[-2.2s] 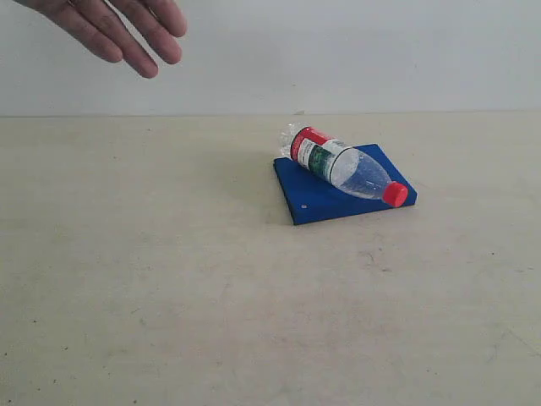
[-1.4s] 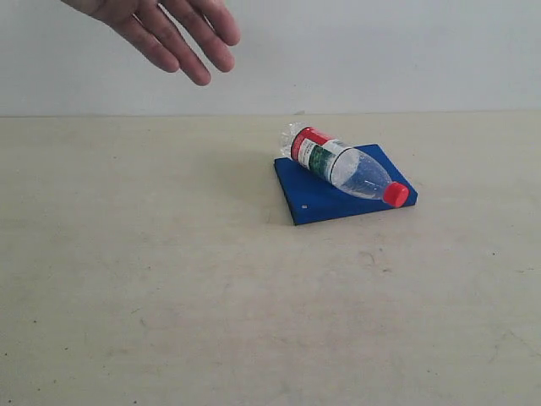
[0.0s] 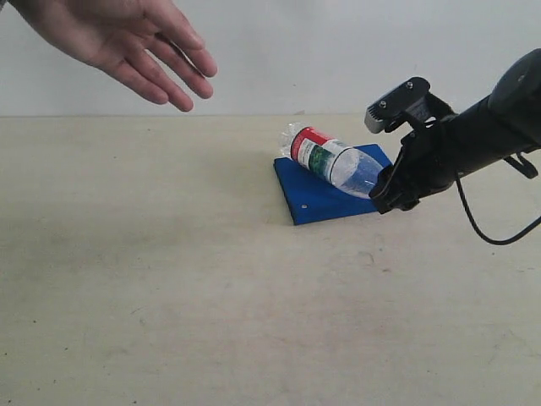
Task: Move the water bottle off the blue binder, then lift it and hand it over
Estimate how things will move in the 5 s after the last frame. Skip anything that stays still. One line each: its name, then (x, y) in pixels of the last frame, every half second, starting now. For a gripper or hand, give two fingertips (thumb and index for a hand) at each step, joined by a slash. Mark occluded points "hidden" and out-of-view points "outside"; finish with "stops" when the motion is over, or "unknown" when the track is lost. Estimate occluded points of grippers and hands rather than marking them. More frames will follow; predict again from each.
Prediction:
clear water bottle with red cap: (340, 164) (340, 165) (354, 156) (416, 150) (482, 165) (500, 174) (516, 184) (521, 191) (519, 193) stops
human hand: (200, 44)/(212, 72) (199, 40)/(212, 68) (205, 47)/(212, 73) (211, 70)/(210, 91) (214, 66)/(214, 88) (214, 57)/(220, 81) (215, 49)/(225, 75) (209, 39)/(217, 63) (178, 1)/(178, 16) (173, 0)/(183, 6) (170, 0)/(180, 3)
robot's right gripper: (374, 199)/(398, 179) (376, 209)/(399, 189) (381, 198)/(396, 186) (451, 125)/(475, 112) (490, 113)/(518, 99) (496, 125)/outside (498, 81)/outside outside (243, 199)/(284, 184) (278, 226)/(316, 214) (309, 142)/(344, 142)

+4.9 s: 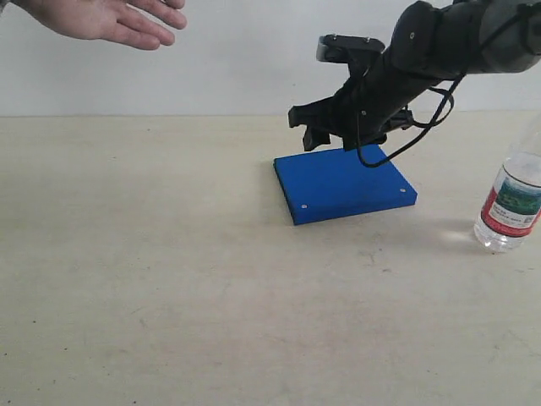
blue binder: (344, 183) (344, 183) (344, 183) (344, 183) (351, 205) (364, 249) (368, 266) stops
human hand: (172, 0)/(181, 4) (166, 0)/(178, 0) (179, 0)/(196, 14) (175, 0)/(190, 14) (169, 0)/(181, 12) (166, 0)/(176, 11) (165, 0)/(176, 6) (164, 0)/(178, 0) (162, 0)/(177, 0) (155, 0)/(170, 0) (154, 0)/(170, 1)
robot's left gripper: outside outside (91, 313)/(110, 309) (109, 312)/(134, 306) (121, 308)/(144, 304) (122, 265)/(134, 267) (105, 246)/(118, 249) (16, 167)/(34, 169) outside outside outside/(5, 252)
robot's right gripper: (305, 148)/(341, 148) (317, 173)/(342, 172) (314, 153)/(337, 147) (309, 127)/(334, 125) (301, 152)/(325, 150) (316, 222)/(319, 222) (282, 134)/(285, 132) (371, 163)/(375, 161) (462, 187)/(467, 184) (383, 246)/(428, 242) (410, 210)/(453, 213)

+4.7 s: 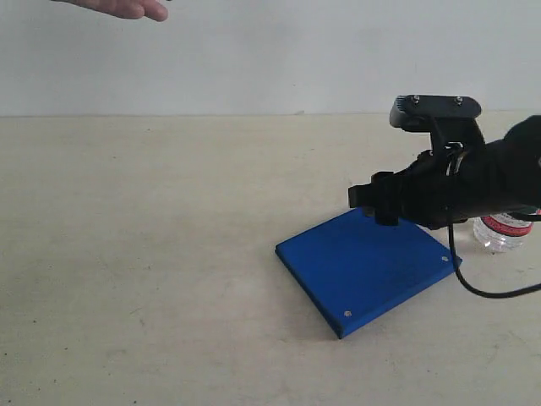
blue binder: (368, 266) (368, 266) (359, 266) (323, 269) (323, 269) (314, 268) (298, 267) (293, 267) (293, 267) (286, 266) (262, 250)
human hand: (152, 0)/(167, 0) (156, 0)/(171, 1) (157, 0)/(172, 7) (152, 0)/(167, 27) (159, 1)/(171, 32) (164, 2)/(175, 34) (171, 0)/(184, 29) (170, 0)/(183, 23) (168, 0)/(181, 21) (169, 0)/(183, 25) (166, 0)/(179, 26)
robot's left gripper: outside (1, 272)/(17, 269) (5, 278)/(21, 275) (0, 275)/(42, 260) (109, 311)/(140, 305) (151, 329)/(173, 331) (186, 305)/(199, 302) (194, 279)/(207, 271) (189, 284)/(204, 275) stops
robot's right gripper: (366, 209)/(409, 208) (418, 221)/(462, 221) (412, 251)/(450, 253) (365, 241)/(365, 242) (388, 274)/(424, 270) (370, 274)/(407, 279) (327, 276)/(359, 285) (326, 278)/(356, 283) (354, 278)/(389, 283) (332, 274)/(364, 284) (275, 255)/(292, 266)

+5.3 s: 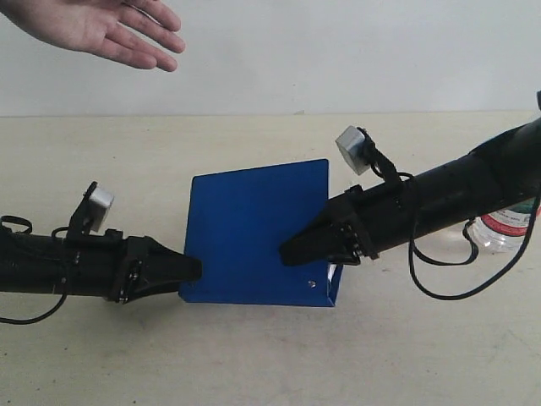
blue binder: (260, 234) (265, 210) (252, 241) (240, 273) (228, 304) (228, 304) (230, 304) (239, 298) (236, 285) (235, 261) (241, 231)
human hand: (163, 0)/(176, 26) (167, 0)/(182, 25) (167, 0)/(181, 22) (166, 0)/(179, 19) (165, 0)/(178, 17) (165, 0)/(178, 25) (168, 0)/(182, 23) (166, 0)/(183, 5) (154, 0)/(168, 0) (163, 0)/(178, 1) (161, 0)/(175, 0)
robot's left gripper: (189, 280)/(203, 270) (155, 260)/(170, 247) (167, 251)/(175, 235) (153, 213)/(161, 198) (89, 252)/(111, 243) (123, 325)/(150, 307) (140, 330)/(167, 309) (167, 298)/(190, 274) (171, 284)/(193, 262) (153, 284)/(179, 264) (173, 250)/(194, 226)
robot's right gripper: (280, 258)/(286, 261) (283, 208)/(283, 208) (247, 338)/(259, 335) (333, 329)/(358, 301) (292, 237)/(327, 223) (265, 247)/(300, 239) (292, 271)/(309, 267) (275, 283)/(302, 280) (241, 276)/(262, 280) (255, 233)/(260, 237) (253, 201)/(256, 204)

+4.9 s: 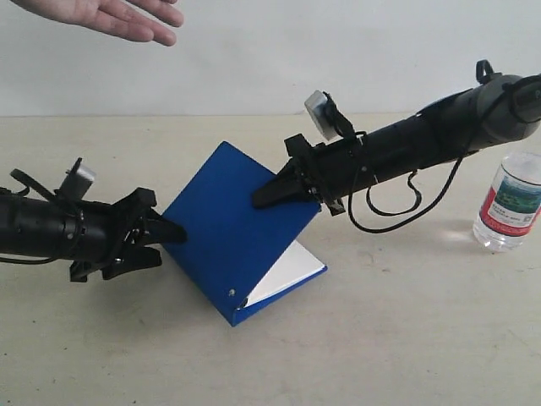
blue binder: (241, 234) (243, 220) (261, 235) (274, 241) (271, 243) (272, 245) (272, 245) (285, 182) (264, 155) (236, 145) (164, 143)
human hand: (161, 0)/(175, 0) (162, 0)/(176, 0) (168, 0)/(183, 0) (173, 0)/(188, 0) (183, 0)/(201, 0) (194, 0)/(217, 0) (186, 0)/(205, 0) (194, 0)/(216, 2) (213, 1)/(215, 18) (221, 2)/(202, 35) (204, 25)/(195, 56)
robot's left gripper: (163, 256)/(186, 234) (192, 214)/(207, 190) (217, 210)/(238, 196) (239, 205)/(261, 209) (235, 205)/(253, 211) (231, 212)/(251, 219) (231, 212)/(251, 219) (239, 141)/(249, 146) (223, 152)/(234, 159) (191, 135)/(203, 145) (72, 89)/(90, 101)
robot's right gripper: (252, 202)/(256, 206) (254, 212)/(257, 215) (281, 249)/(287, 252) (293, 264)/(298, 265) (295, 270)/(304, 269) (299, 271)/(303, 269) (299, 271)/(303, 269) (310, 210)/(328, 193) (328, 168)/(350, 147) (345, 159)/(372, 140) (400, 46)/(401, 45)

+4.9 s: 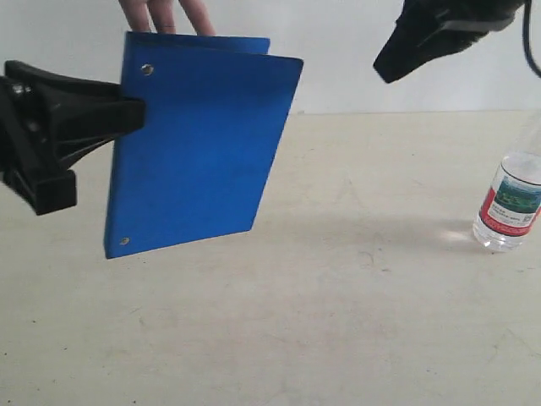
blue binder: (198, 142) (30, 148) (216, 85) (221, 110) (214, 89) (206, 68) (199, 47) (288, 56) (178, 30) (283, 69) (292, 71)
human hand: (232, 0)/(209, 36) (91, 126)/(138, 138) outside (199, 62)/(204, 23) outside outside outside outside outside (260, 16)/(249, 13) (273, 15)/(260, 13)
robot's left gripper: (118, 90)/(133, 103) outside outside outside outside outside outside outside outside stops
robot's right gripper: (384, 69)/(392, 64) outside outside outside outside outside outside outside outside outside outside

